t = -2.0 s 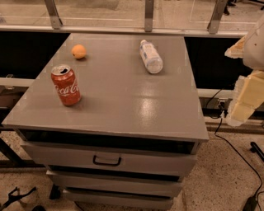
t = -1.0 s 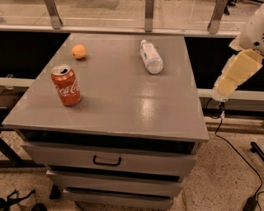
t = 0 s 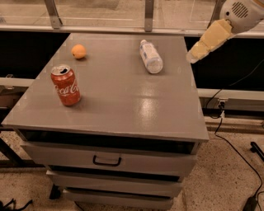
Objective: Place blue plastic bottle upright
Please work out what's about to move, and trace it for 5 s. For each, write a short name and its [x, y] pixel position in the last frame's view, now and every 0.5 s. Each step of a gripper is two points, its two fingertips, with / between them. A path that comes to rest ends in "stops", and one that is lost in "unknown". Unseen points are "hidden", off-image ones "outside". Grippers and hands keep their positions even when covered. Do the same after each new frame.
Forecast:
robot gripper with yellow fingers: [190, 59]/[226, 36] [182, 60]/[220, 39] [174, 61]/[215, 42] [164, 62]/[208, 45] [151, 63]/[197, 49] [144, 61]/[189, 51] [138, 58]/[182, 50] [134, 57]/[175, 50] [130, 54]/[170, 46] [130, 56]/[169, 47] [131, 58]/[166, 48]

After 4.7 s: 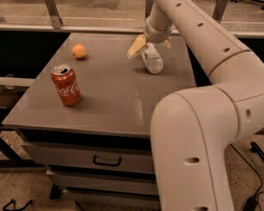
clear plastic bottle with blue label: [151, 57] [150, 57] [149, 57] [146, 53] [148, 38] [158, 22] [171, 12] [192, 4] [202, 2] [205, 3] [208, 3]
robot gripper with yellow fingers: [130, 56]/[169, 47] [132, 59]/[164, 49] [135, 61]/[159, 52] [134, 57]/[153, 48] [137, 42]/[151, 34] [147, 25]/[160, 18] [159, 11]/[172, 5] [179, 2]/[190, 0] [190, 0]/[201, 0] [193, 1]/[205, 0] [196, 1]/[210, 0]

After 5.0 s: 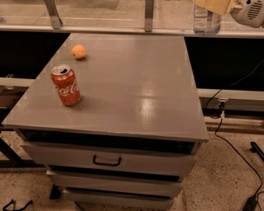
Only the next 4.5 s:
clear plastic bottle with blue label: [208, 3] [202, 11] [197, 19] [185, 38] [176, 52] [171, 60] [169, 68] [167, 77] [166, 84] [165, 87]
robot gripper with yellow fingers: [196, 1]/[210, 0] [190, 7]/[207, 5] [184, 12]/[204, 10] [169, 38]/[194, 33] [160, 57]/[189, 49] [155, 65]/[183, 56] [153, 73]/[182, 64] [152, 81]/[181, 73] [150, 88]/[180, 81] [150, 91]/[179, 84]

